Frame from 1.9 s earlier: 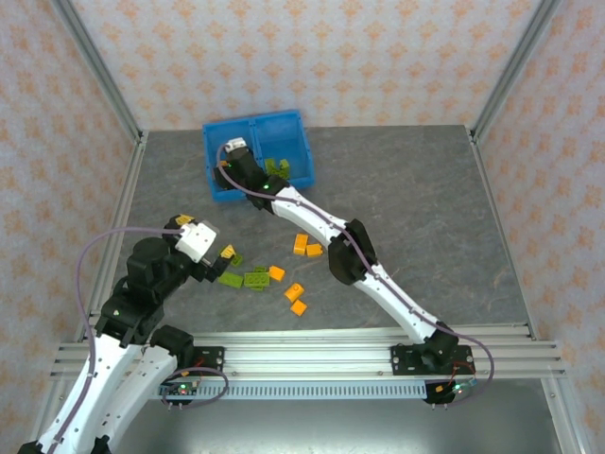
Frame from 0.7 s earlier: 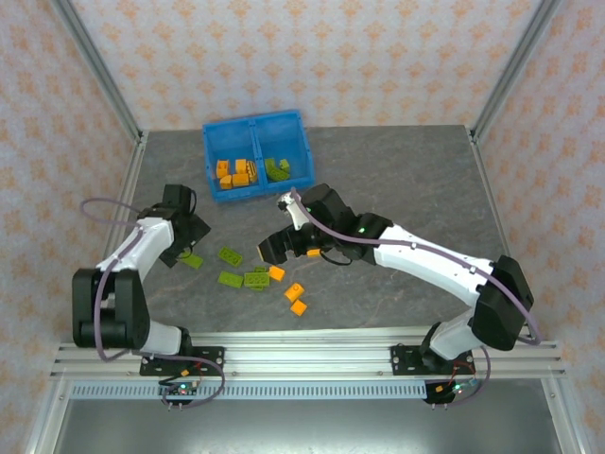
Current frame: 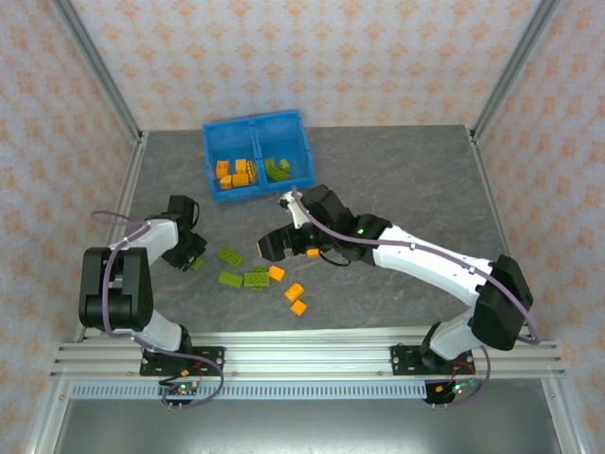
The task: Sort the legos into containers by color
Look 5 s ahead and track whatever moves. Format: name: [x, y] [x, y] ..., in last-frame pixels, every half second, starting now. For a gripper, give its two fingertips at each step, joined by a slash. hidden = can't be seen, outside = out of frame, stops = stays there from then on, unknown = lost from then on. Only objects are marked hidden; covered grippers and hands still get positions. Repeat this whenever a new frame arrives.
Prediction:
green lego brick: [192, 260] [202, 228] hidden hidden hidden [296, 170] stops
green lego brick: [230, 256] [230, 256] [230, 256] [230, 256] [230, 256] [230, 256] [230, 256] [230, 259] [252, 224] hidden [292, 161]
robot's left gripper: [188, 264]/[195, 256] [210, 208]/[218, 202] [275, 147]/[284, 144] [280, 157]/[294, 152] [267, 160]/[284, 154] [212, 248]/[235, 233] [221, 264]/[241, 248] [224, 262]/[233, 254] [251, 214]/[260, 208] [286, 145]/[295, 140] [279, 154]/[293, 147]
robot's right gripper: [261, 246]/[288, 232] [274, 228]/[305, 220] [299, 222]/[331, 221] [308, 221]/[340, 221] [305, 224]/[337, 224] [292, 228]/[324, 226] [292, 228]/[324, 225] [280, 259]/[307, 249] [288, 244]/[318, 236] [305, 229]/[337, 226] [309, 228]/[341, 226]

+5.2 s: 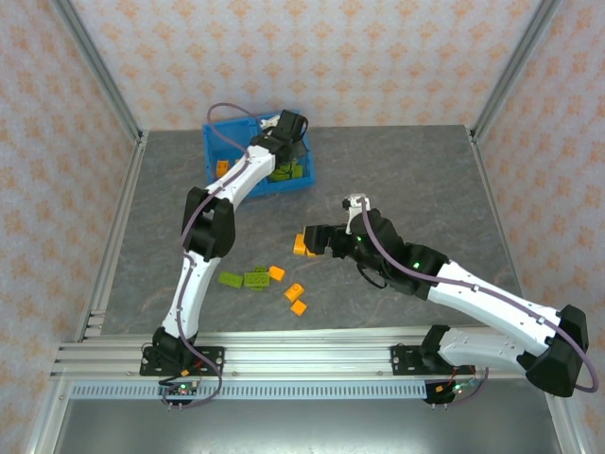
orange lego brick: [301, 244] [301, 244] [301, 244] [301, 244] [278, 224] [260, 210] [246, 200] [231, 190] stops
robot's left gripper: [281, 155]/[296, 147] [242, 157]/[270, 151] [249, 241]/[265, 277] [257, 263]/[260, 304] [249, 258]/[256, 297] [210, 230]/[234, 262] [196, 226]/[225, 254] [192, 223]/[224, 249] [159, 216]/[194, 203] [212, 286]/[227, 258] [224, 288]/[236, 266]
robot's right gripper: [309, 229]/[342, 226] [300, 234]/[331, 233] [293, 233]/[314, 234] [297, 238]/[310, 239] [291, 229]/[300, 230] [232, 166]/[242, 166] [224, 170]/[236, 168] [221, 154]/[247, 151] [277, 219]/[306, 207] [289, 244]/[318, 235] [291, 250]/[319, 238]

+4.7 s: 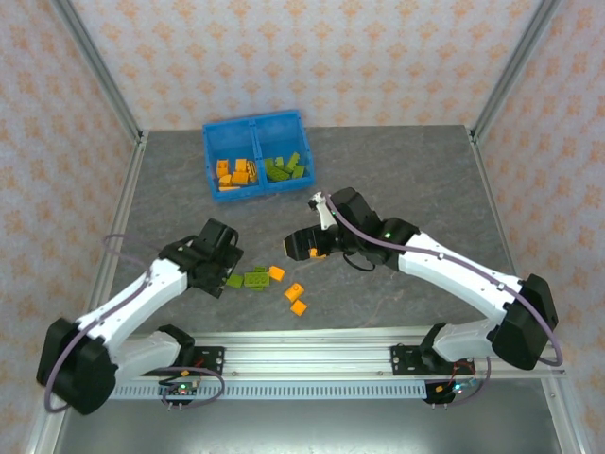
green lego brick: [231, 279] [231, 279] [232, 279] [232, 274] [234, 203] [232, 235] [232, 251] [232, 251] [231, 254] hidden hidden
robot's left gripper: [221, 283]/[235, 258] [225, 285]/[235, 267] [228, 283]/[233, 273] [228, 279]/[231, 273] [235, 174]/[240, 169] [258, 158]/[273, 150] [206, 248]/[238, 235] [222, 260]/[243, 246] [226, 256]/[234, 250] [262, 156]/[271, 152] [276, 140]/[285, 136]
robot's right gripper: [288, 245]/[316, 235] [292, 251]/[320, 238] [292, 249]/[320, 237] [294, 244]/[323, 233] [299, 224]/[331, 218] [309, 221]/[342, 216] [300, 226]/[332, 220] [307, 222]/[339, 217] [303, 226]/[335, 222] [289, 236]/[319, 230] [293, 231]/[324, 225]

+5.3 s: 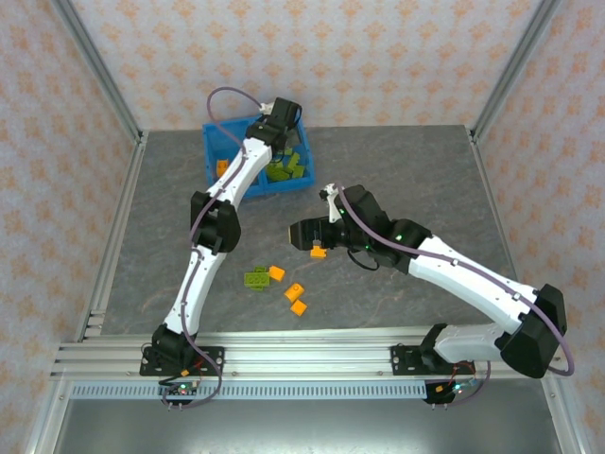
small orange lego brick: [318, 252] [318, 252] [318, 252] hidden hidden hidden hidden [227, 186] stops
robot's left gripper: [272, 141]/[290, 135] [248, 145]/[281, 145] [253, 261]/[261, 301] [262, 279]/[260, 319] [252, 265]/[257, 305] [205, 236]/[232, 267] [201, 234]/[228, 264] [208, 228]/[240, 253] [262, 237]/[289, 243] [288, 278]/[305, 289] [289, 291]/[301, 299]
robot's right gripper: [294, 231]/[325, 224] [310, 236]/[344, 231] [309, 249]/[338, 250] [312, 252]/[329, 253] [305, 243]/[317, 243] [227, 180]/[241, 181] [221, 177]/[236, 176] [221, 156]/[250, 155] [323, 213]/[357, 211] [352, 242]/[385, 246] [351, 253]/[384, 259]

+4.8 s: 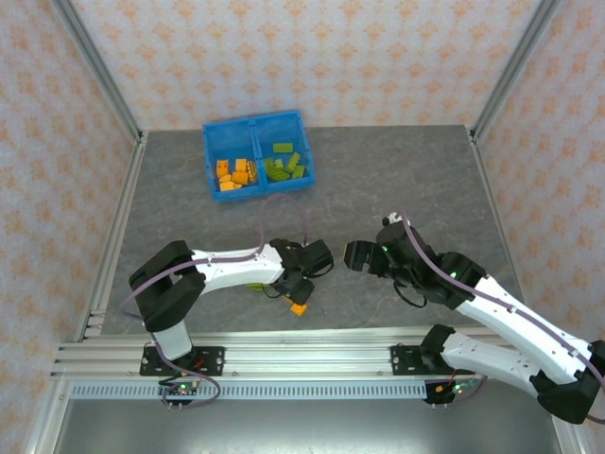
orange lego brick: [294, 292] hidden hidden hidden [240, 150] hidden [235, 157] [235, 157] [235, 157] hidden hidden
robot's left gripper: [287, 286]/[300, 295] [292, 287]/[302, 292] [266, 170]/[277, 170] [233, 137]/[242, 134] [230, 138]/[248, 131] [225, 164]/[262, 173] [234, 281]/[239, 323] [240, 289]/[239, 331] [227, 247]/[249, 282] [164, 223]/[206, 230] [154, 224]/[196, 222]
robot's right gripper: [352, 251]/[385, 256] [350, 256]/[383, 261] [333, 256]/[362, 260] [331, 256]/[361, 259] [330, 256]/[361, 259] [310, 287]/[340, 282] [286, 321]/[309, 304] [298, 312]/[306, 306] [275, 225]/[283, 222] [222, 163]/[229, 162] [217, 167]/[234, 164]

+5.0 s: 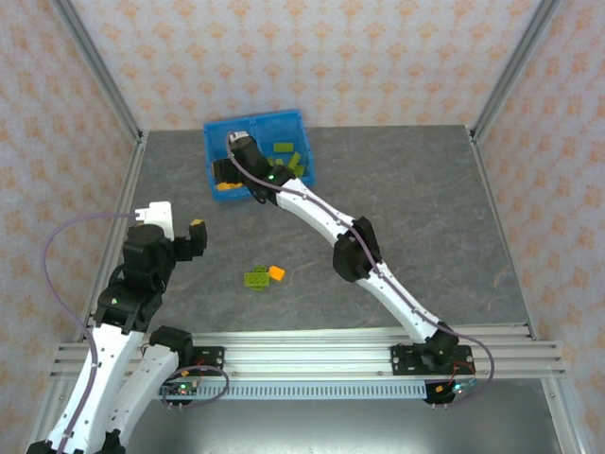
green lego brick: [256, 279] [256, 279] hidden hidden hidden hidden hidden hidden [280, 151] stops
robot's left gripper: [154, 224]/[195, 222] [191, 233]/[226, 228] [238, 274]/[272, 275] [246, 276]/[268, 277] [247, 246]/[269, 247] [270, 144]/[291, 144] [271, 132]/[297, 132] [256, 151]/[287, 150] [241, 266]/[267, 270] [254, 278]/[265, 280] [263, 218]/[274, 219]
robot's right gripper: [217, 167]/[234, 164] [264, 191]/[291, 181] [293, 248]/[321, 239] [292, 249]/[320, 242] [297, 256]/[325, 250] [306, 248]/[334, 243] [309, 247]/[338, 241] [309, 244]/[339, 240] stops

